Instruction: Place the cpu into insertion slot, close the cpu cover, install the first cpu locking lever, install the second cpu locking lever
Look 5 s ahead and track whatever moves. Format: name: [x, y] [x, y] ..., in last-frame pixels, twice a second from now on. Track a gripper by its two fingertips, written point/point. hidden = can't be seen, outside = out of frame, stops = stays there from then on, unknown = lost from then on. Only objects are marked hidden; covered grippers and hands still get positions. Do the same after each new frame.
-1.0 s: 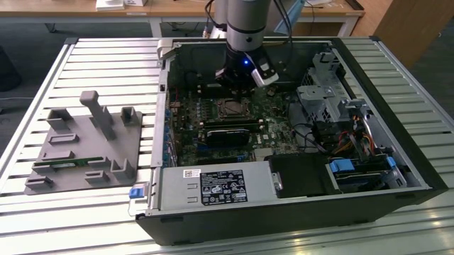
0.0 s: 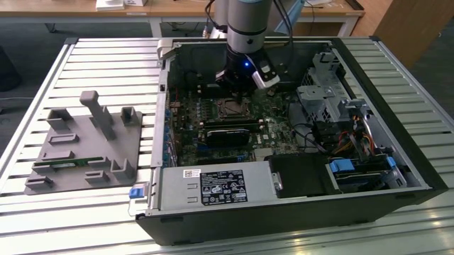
gripper: [238, 104]/[237, 104] [238, 100]/[238, 100] [238, 96]/[238, 96] [239, 95]/[238, 95] [239, 93]/[239, 93] [239, 94]/[239, 94] [239, 95]/[239, 95] [240, 99]/[240, 99] [241, 101]/[240, 101] [240, 103]/[240, 103] [241, 106]/[241, 106]

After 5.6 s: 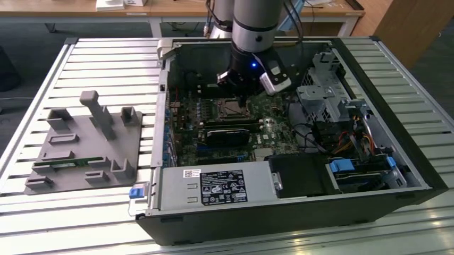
gripper: [241, 108]/[241, 108] [241, 109]/[241, 109] [241, 110]/[241, 110] [241, 111]/[241, 111] [241, 112]/[241, 112] [241, 113]/[241, 113] [237, 114]/[237, 114] [232, 115]/[232, 115] [227, 116]/[227, 116] stops

